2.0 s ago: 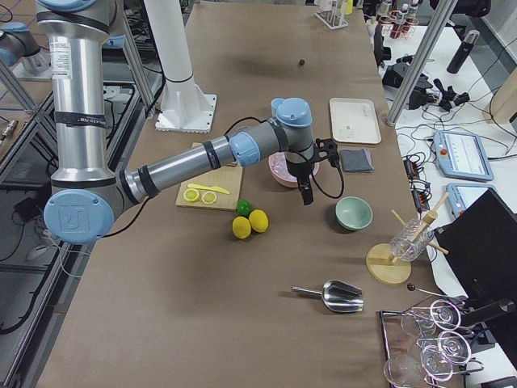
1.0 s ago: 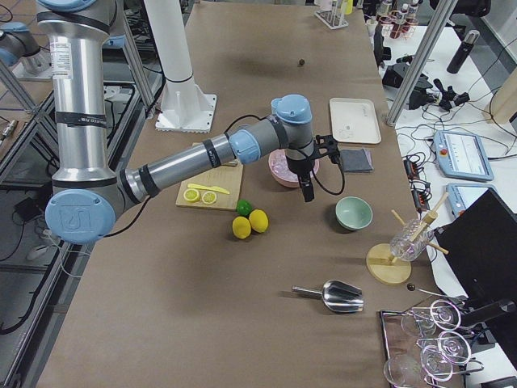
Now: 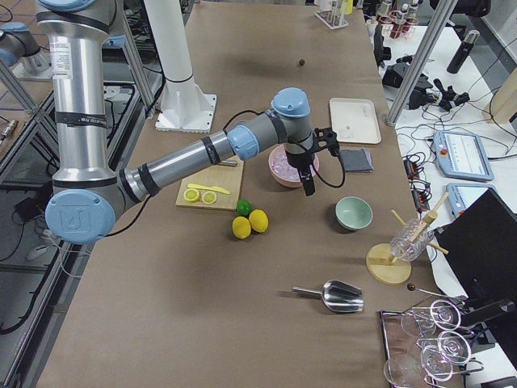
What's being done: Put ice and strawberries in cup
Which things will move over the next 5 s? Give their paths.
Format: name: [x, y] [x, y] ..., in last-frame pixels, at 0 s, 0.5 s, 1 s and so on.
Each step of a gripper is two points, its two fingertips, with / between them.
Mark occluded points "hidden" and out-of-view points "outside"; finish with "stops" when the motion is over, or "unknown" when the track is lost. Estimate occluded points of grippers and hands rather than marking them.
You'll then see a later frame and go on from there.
robot's right gripper: [302, 173]/[309, 194] [300, 166]/[308, 188] [301, 145]/[309, 165] [305, 134]/[312, 151] [301, 138]/[306, 155] [297, 151]/[302, 166] [294, 154]/[299, 168] [292, 159]/[295, 173] [288, 161]/[290, 173] [290, 163]/[290, 164] [297, 161]/[297, 161]

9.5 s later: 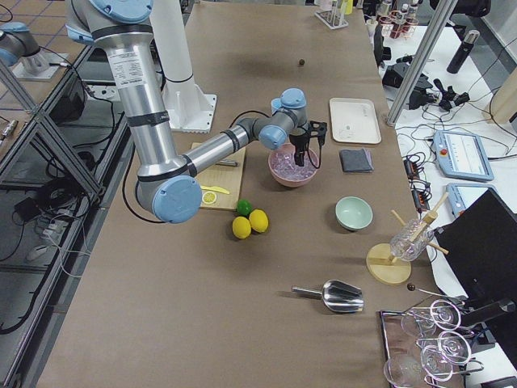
clear ice cube: [295, 166] [295, 166] [295, 166] [295, 166] [295, 165] [295, 162] [299, 155] [301, 139] [299, 116] [287, 104] [280, 102]
robot's right gripper: [304, 153]/[302, 165] [301, 152]/[298, 167] [300, 153]/[297, 167] [299, 156]/[297, 166] [299, 159]/[297, 165] [298, 159]/[298, 163] [303, 151]/[302, 156] [308, 134]/[308, 139] [305, 110]/[305, 115] [291, 98]/[291, 102] [281, 96]/[281, 100]

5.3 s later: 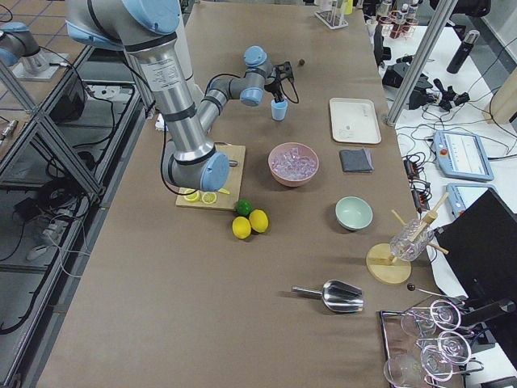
robot's right gripper: [281, 97]/[282, 101] [282, 96]/[283, 99] [278, 91]/[281, 101] [280, 89]/[285, 105] [291, 98]/[296, 116] [300, 116]/[304, 134] [302, 141]/[305, 159] [298, 152]/[300, 167] [292, 152]/[294, 166] [289, 156]/[291, 169] [290, 159]/[291, 169]

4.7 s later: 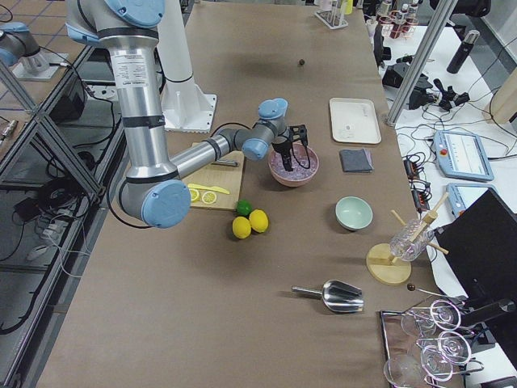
clear ice cube: [289, 171] [291, 166] [294, 162] [296, 150] [299, 128] [296, 111] [288, 103] [285, 101] [283, 99] [283, 99] hidden
robot's right gripper: [289, 157]/[291, 170] [290, 159]/[291, 167] [295, 159]/[295, 163] [299, 146]/[300, 150] [304, 121]/[305, 125] [296, 105]/[298, 109] [286, 97]/[288, 101] stops

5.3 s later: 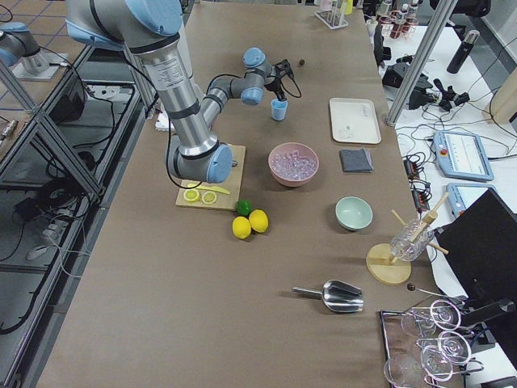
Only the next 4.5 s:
robot's right gripper: [283, 95]/[285, 99] [281, 88]/[287, 101] [291, 92]/[298, 108] [298, 105]/[304, 122] [301, 129]/[305, 147] [300, 147]/[303, 163] [298, 153]/[300, 168] [293, 155]/[295, 168] [290, 158]/[292, 170] [290, 163]/[291, 170]

